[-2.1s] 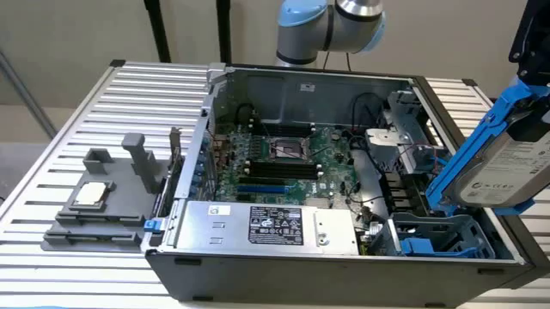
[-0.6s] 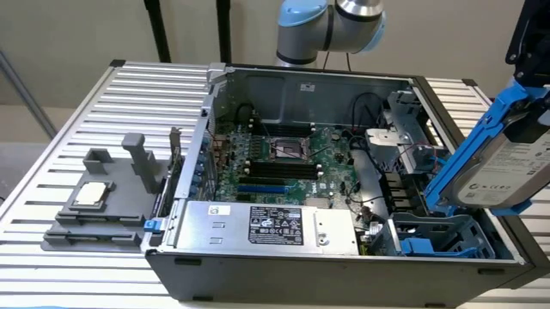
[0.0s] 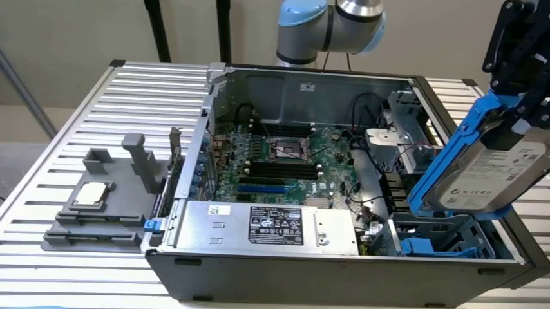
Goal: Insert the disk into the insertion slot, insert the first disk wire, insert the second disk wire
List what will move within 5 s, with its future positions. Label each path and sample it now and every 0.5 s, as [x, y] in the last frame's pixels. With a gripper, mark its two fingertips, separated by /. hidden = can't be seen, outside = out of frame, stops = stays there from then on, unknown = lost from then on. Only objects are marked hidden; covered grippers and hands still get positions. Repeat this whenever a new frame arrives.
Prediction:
hard disk in blue caddy: [492, 162] [487, 171] [482, 179] [479, 185] stops
gripper: [481, 128]/[494, 145] [475, 138]/[488, 155] [473, 151]/[485, 169] [468, 156]/[480, 174] [466, 157]/[478, 175] [465, 159]/[477, 177] [466, 159]/[478, 177] [465, 158]/[477, 176] [464, 156]/[475, 174] [464, 159]/[475, 178] [463, 160]/[474, 179]

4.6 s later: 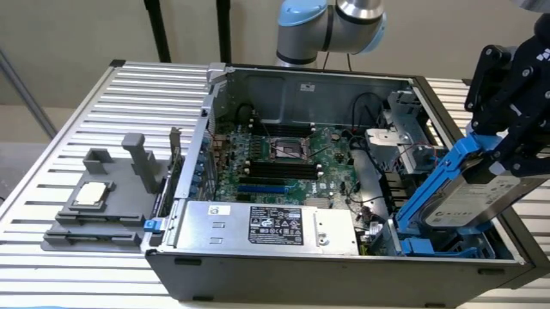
hard disk in blue caddy: [475, 186] [475, 186] [476, 188] [476, 191] [475, 192] [473, 194] [472, 194] stops
gripper: [464, 160]/[475, 178] [463, 160]/[474, 179] [465, 163]/[476, 182] [465, 165]/[476, 184] [464, 168]/[475, 187] [462, 169]/[473, 188] [461, 169]/[471, 188] [459, 170]/[469, 189] [458, 173]/[468, 192] [456, 176]/[466, 195] [456, 177]/[465, 196]

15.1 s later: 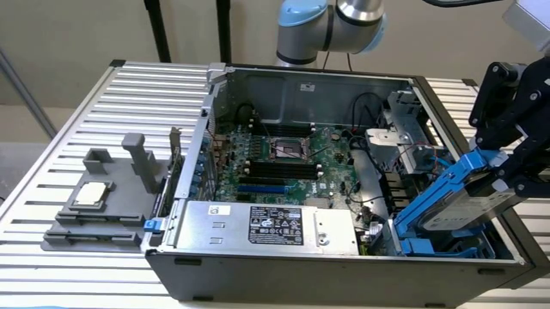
gripper: [466, 172]/[477, 191] [463, 172]/[474, 192] [460, 173]/[471, 192] [458, 174]/[469, 193] [456, 176]/[467, 195] [455, 177]/[466, 196] [458, 173]/[469, 193] stops

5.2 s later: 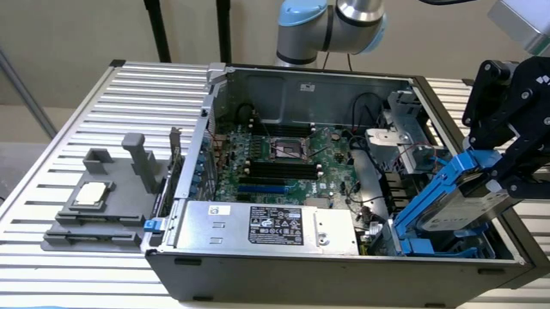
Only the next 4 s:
hard disk in blue caddy: [471, 195] [471, 195] [472, 196] [471, 196] [471, 197] [470, 198] [469, 199] [465, 202] [456, 210]

